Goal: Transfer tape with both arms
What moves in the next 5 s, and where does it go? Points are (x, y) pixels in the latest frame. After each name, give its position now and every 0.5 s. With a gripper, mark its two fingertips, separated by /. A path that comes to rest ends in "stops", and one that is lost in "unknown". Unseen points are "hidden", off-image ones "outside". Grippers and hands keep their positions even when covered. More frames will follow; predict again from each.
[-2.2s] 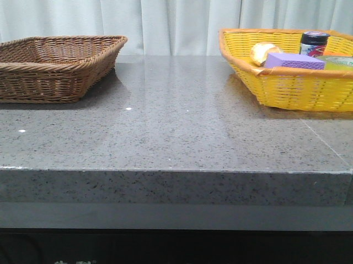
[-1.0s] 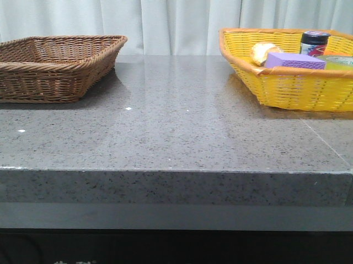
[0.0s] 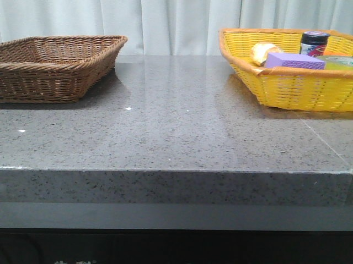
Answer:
yellow tape roll: (340, 68) (340, 68) (340, 68) (340, 68) (340, 68) (340, 68) (338, 61) (337, 36) (319, 2) (215, 12) (157, 39)
robot's right gripper: outside outside outside outside outside outside outside outside outside outside (171, 47)/(181, 46)

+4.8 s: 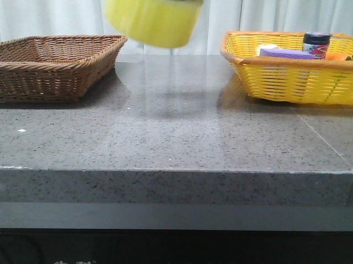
yellow tape roll: (154, 18) (162, 70) (166, 91) stops
robot's left gripper: outside outside outside outside outside outside outside outside (163, 45)/(185, 57) (169, 80)/(189, 93) (168, 96)/(179, 102)
robot's right gripper: (170, 14)/(182, 14) (180, 75)/(190, 72) (175, 71)/(194, 64) outside outside outside stops

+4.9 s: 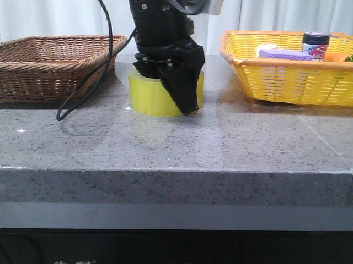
yellow tape roll: (166, 91) (159, 87) (170, 7) hidden hidden (37, 48) (39, 53) (41, 58) (42, 61) stops
robot's left gripper: (165, 93)/(180, 103) (172, 93)/(179, 97) (185, 5)/(193, 8) outside (46, 36)/(54, 38) (57, 54)/(66, 57) (51, 53)/(72, 59) (53, 2)/(78, 1) outside outside outside

